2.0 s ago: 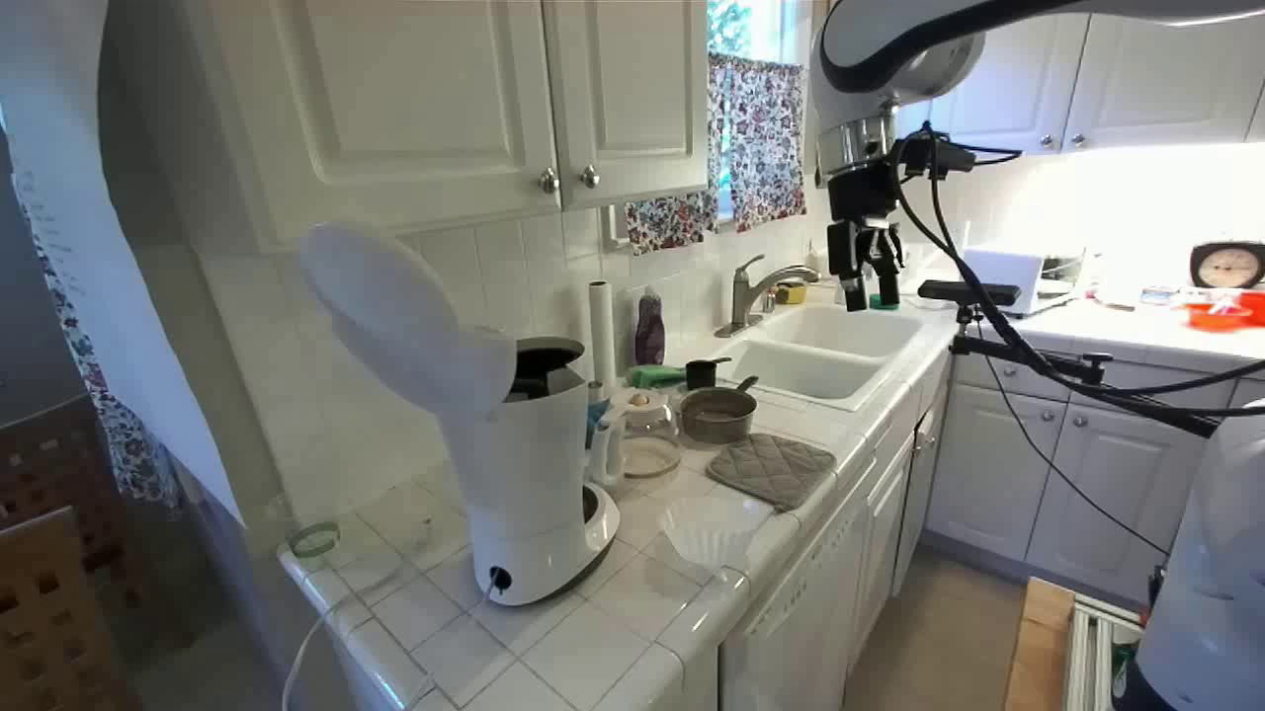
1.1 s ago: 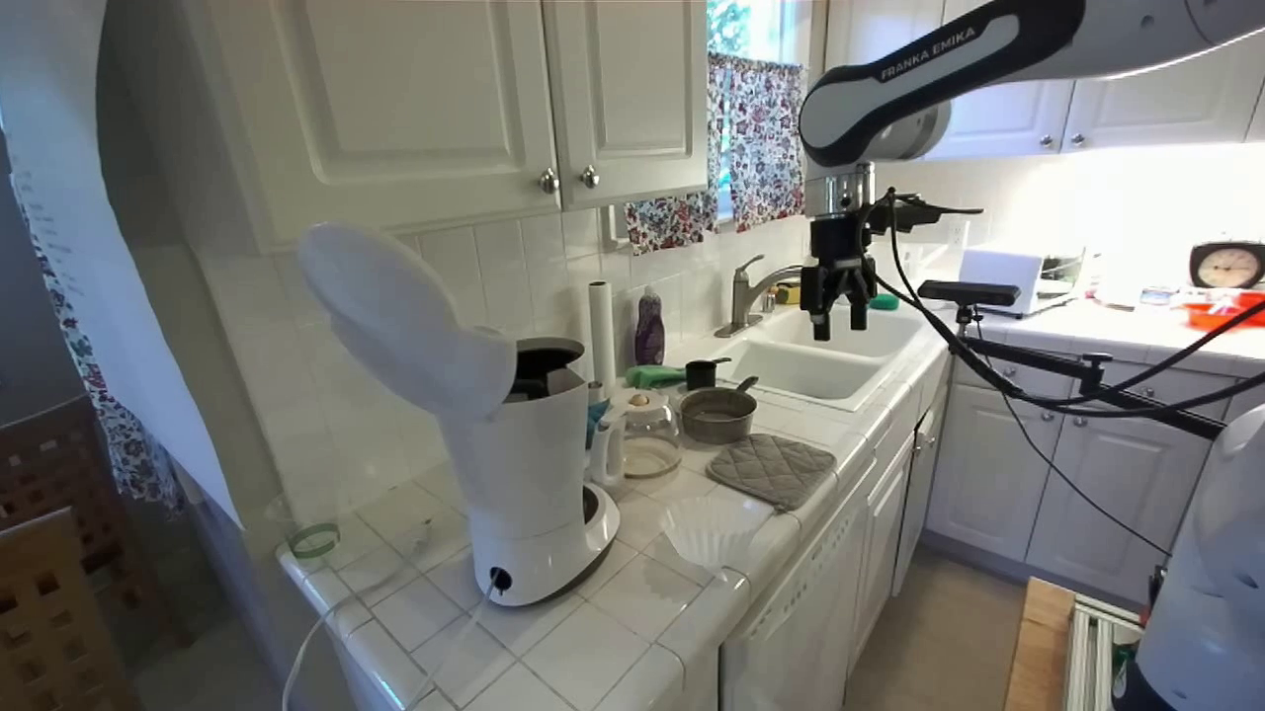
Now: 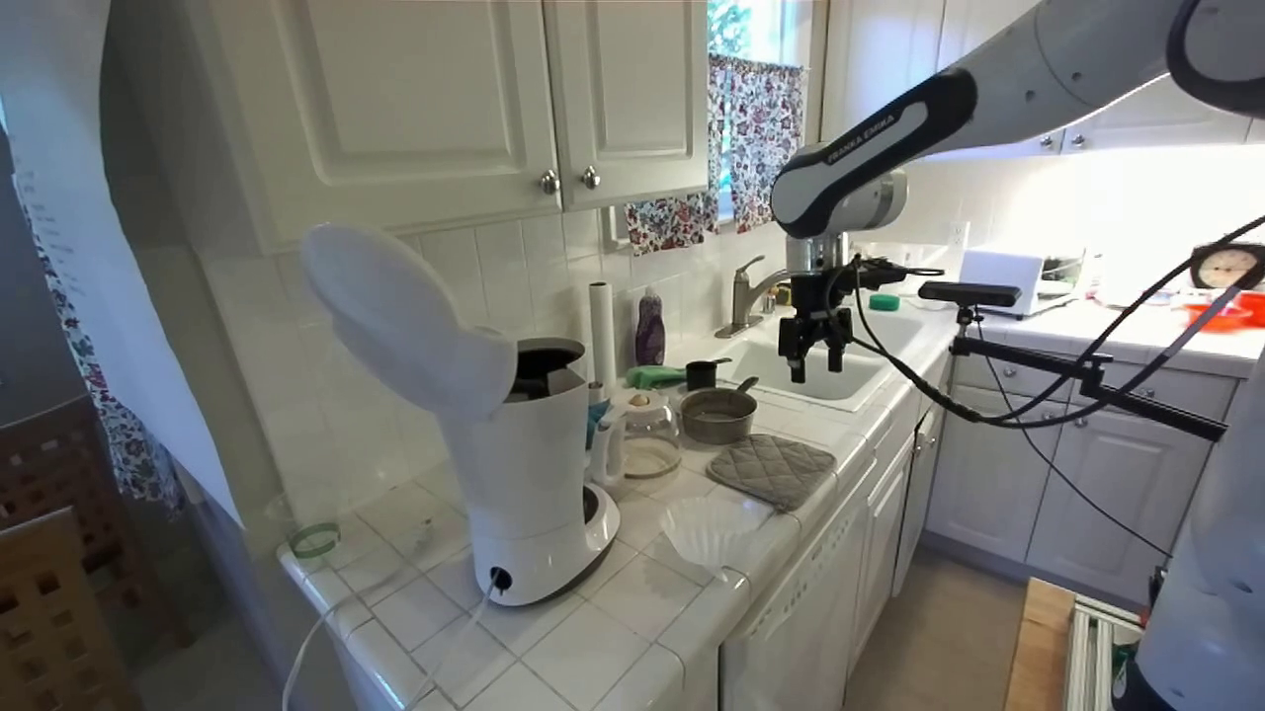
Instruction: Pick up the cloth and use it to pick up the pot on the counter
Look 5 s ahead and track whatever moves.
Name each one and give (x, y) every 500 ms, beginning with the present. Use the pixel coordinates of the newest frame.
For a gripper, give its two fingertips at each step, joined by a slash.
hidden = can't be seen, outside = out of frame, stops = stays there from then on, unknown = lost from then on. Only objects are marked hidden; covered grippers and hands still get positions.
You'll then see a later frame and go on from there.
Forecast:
gripper: (835, 370)/(801, 381) (814, 394)/(787, 408) (807, 394)/(780, 410) (779, 414)/(757, 433) (772, 436)/(749, 456) (782, 445)/(759, 464) (781, 448)/(760, 468) (781, 457)/(764, 474) (775, 460)/(769, 467) stops

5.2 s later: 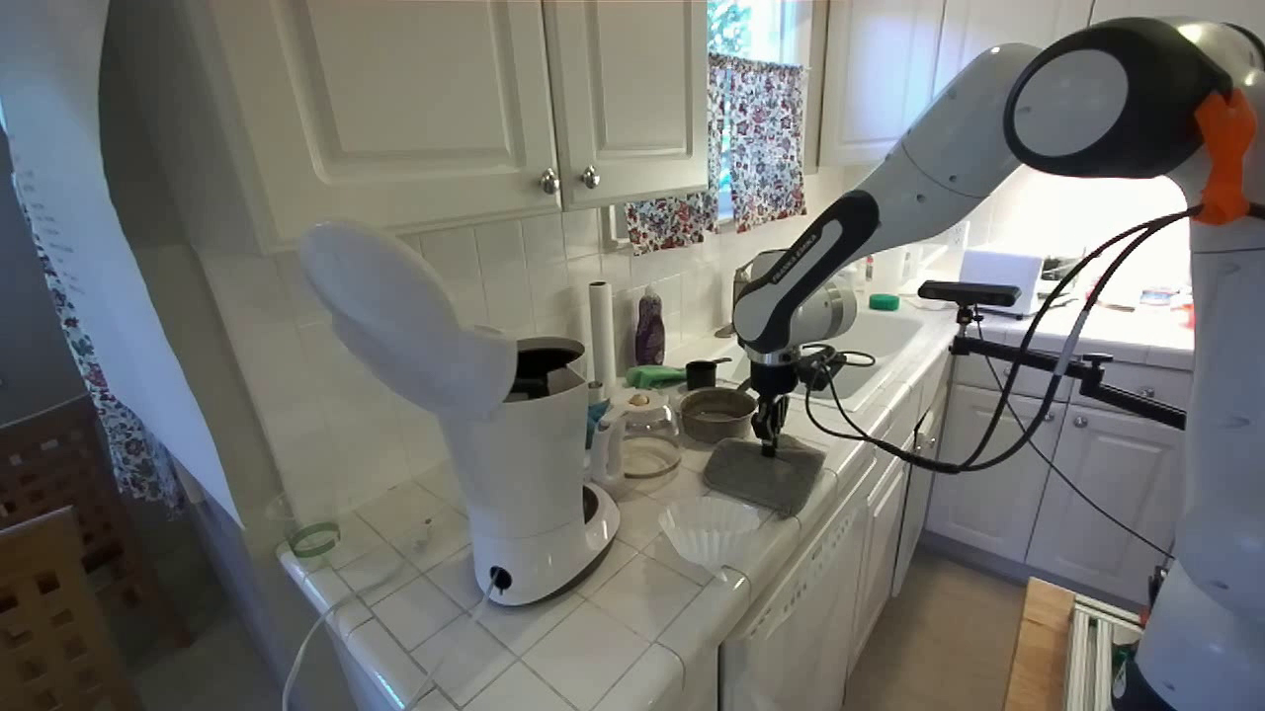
gray quilted pot holder: (763, 474) (786, 455) (812, 433) (796, 415) (772, 402) (755, 409) (742, 419) stops
gripper: (771, 453)/(769, 455) (793, 429)/(791, 431) (815, 405)/(814, 407) (800, 386)/(798, 388) (779, 376)/(778, 378) (761, 386)/(760, 387) (745, 385)/(742, 390) (745, 373)/(733, 389) (753, 385)/(731, 400) (757, 395)/(731, 405) (759, 386)/(743, 406)

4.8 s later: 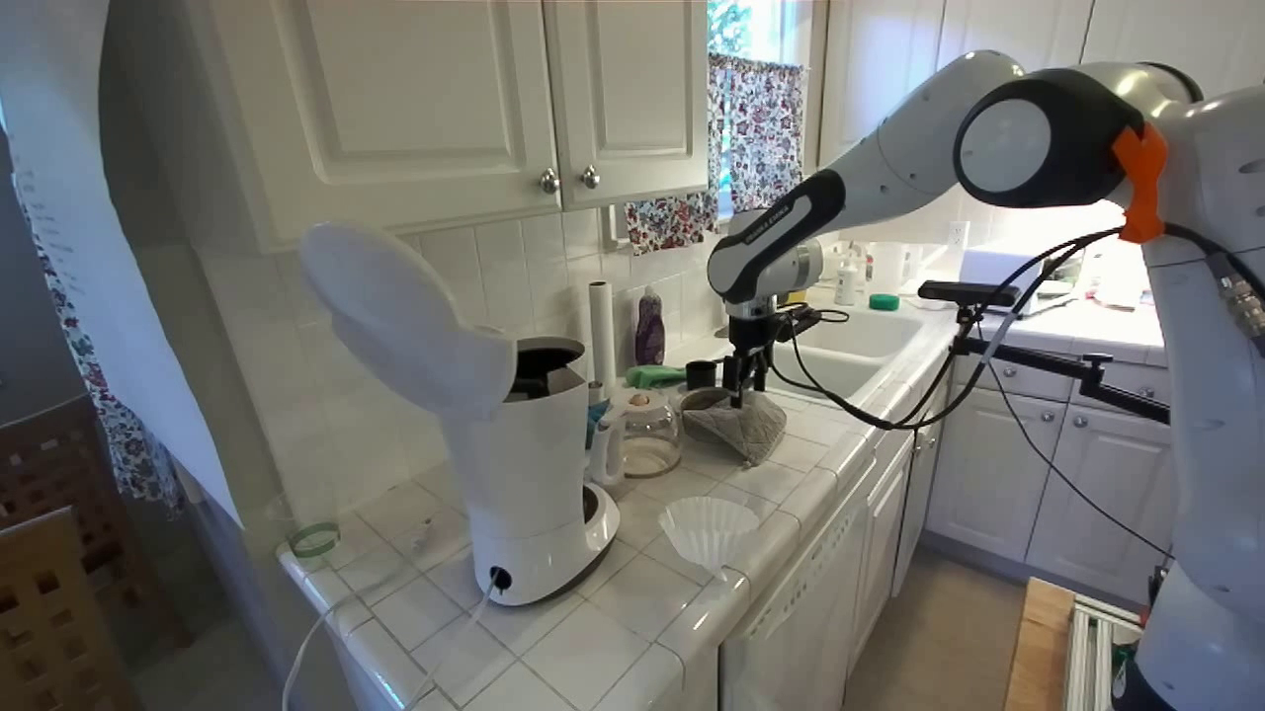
gray quilted pot holder: (737, 427) (737, 427) (737, 427) (737, 427) (737, 427) (736, 426) (733, 423) (730, 421) (731, 419) (730, 404) (733, 391)
small gray pot: (718, 413) (718, 413) (718, 413) (718, 413) (718, 413) (718, 412) (718, 411) (718, 409) (721, 407) (723, 389) (725, 374)
gripper: (759, 391)/(738, 407) (752, 379)/(746, 404) (735, 376)/(741, 405) (736, 388)/(748, 413) (743, 387)/(759, 411) (733, 398)/(750, 422) (729, 411)/(744, 430) (731, 420)/(736, 427) (733, 421)/(736, 425) (733, 406)/(735, 410) (733, 382)/(735, 386)

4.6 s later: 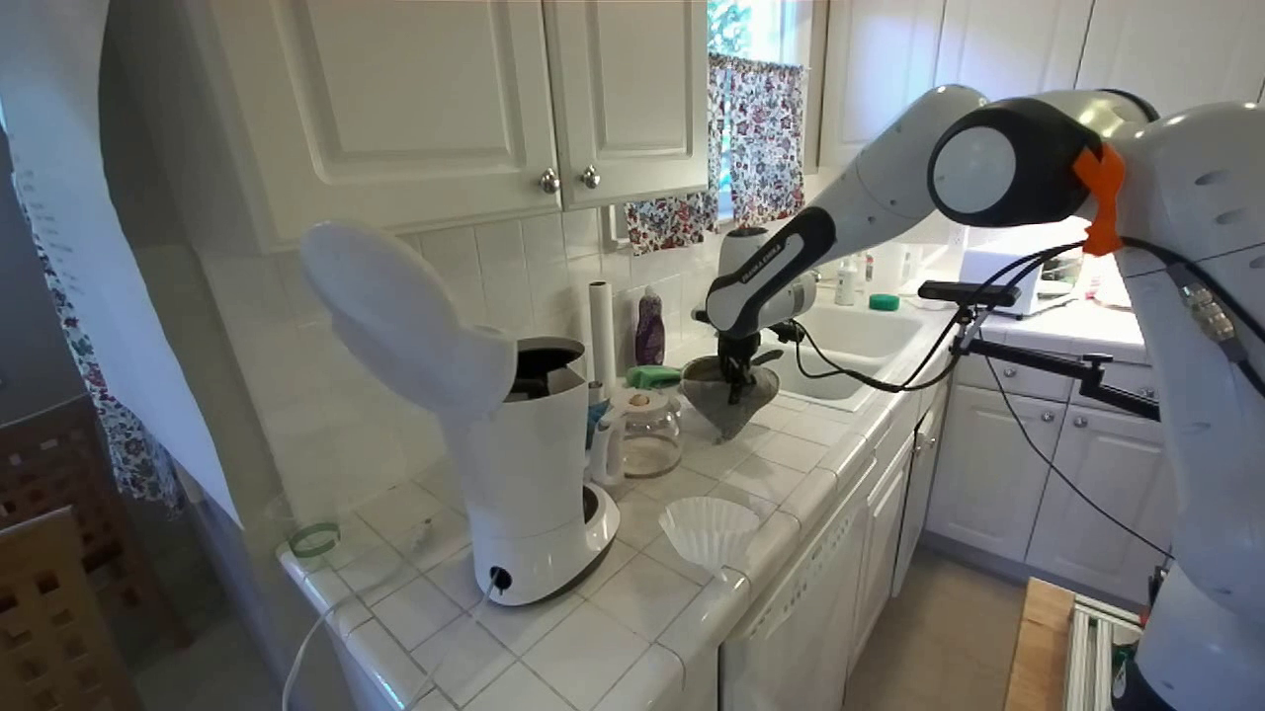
gray quilted pot holder: (729, 401) (733, 388) (737, 375) (726, 372) (715, 368) (702, 367) (686, 371) (669, 374) (654, 385) (644, 392) (641, 394)
small gray pot: (723, 385) (725, 371) (727, 357) (716, 353) (704, 349) (690, 348) (673, 354) (656, 360) (640, 372) (632, 380) (629, 382)
gripper: (732, 399)/(734, 403) (735, 381)/(737, 385) (739, 374)/(742, 378) (735, 367)/(737, 371) (721, 364)/(724, 368) (706, 362)/(709, 366) (693, 366)/(697, 370) (679, 370)/(684, 373) (664, 381)/(670, 384) (656, 388)/(661, 390) (651, 389)/(656, 392)

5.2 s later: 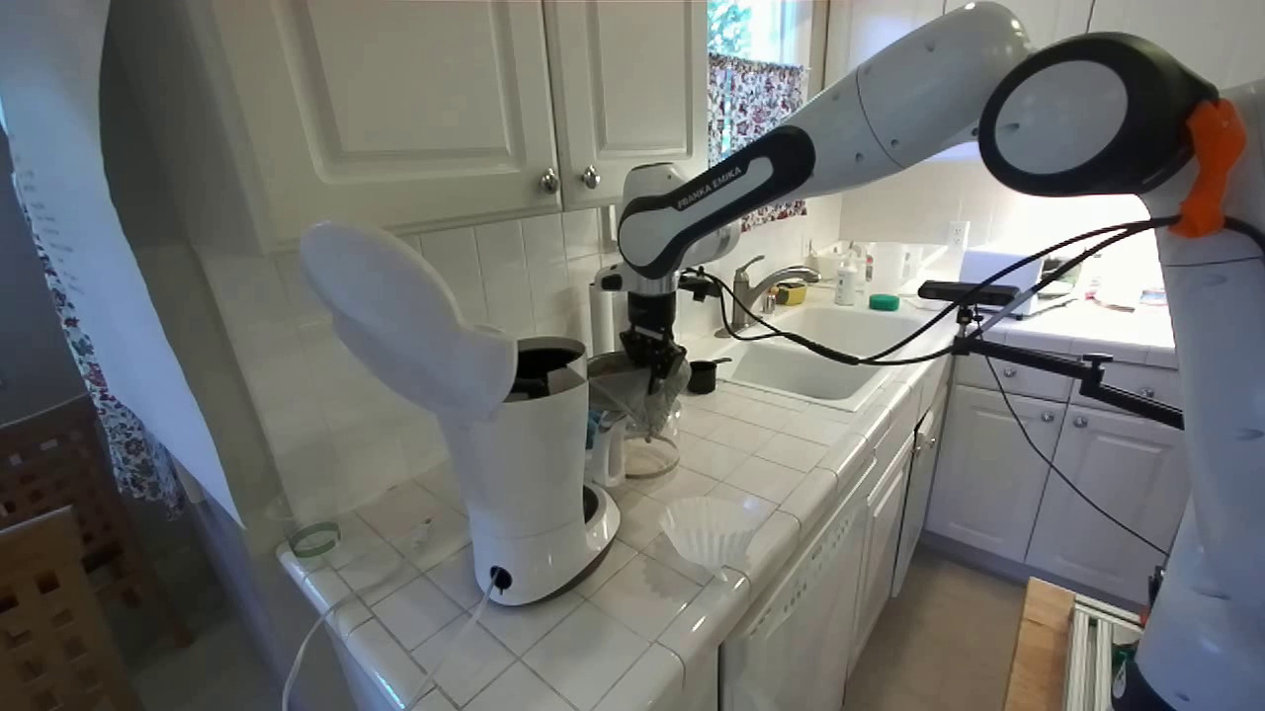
gray quilted pot holder: (640, 395) (640, 395) (640, 395) (640, 395) (640, 395) (643, 395) (646, 395) (667, 390) (688, 383) (711, 382) (740, 396)
small gray pot: (629, 383) (629, 383) (629, 383) (629, 383) (629, 383) (631, 382) (635, 381) (658, 373) (681, 363) (708, 363) (740, 381)
gripper: (650, 390)/(655, 392) (648, 391)/(653, 393) (648, 391)/(653, 394) (648, 392)/(653, 395) (648, 393)/(653, 395) (648, 393)/(653, 395) (652, 392)/(656, 396) (670, 387)/(673, 391) (688, 380)/(690, 385) (709, 379)/(710, 383) (738, 395)/(739, 399)

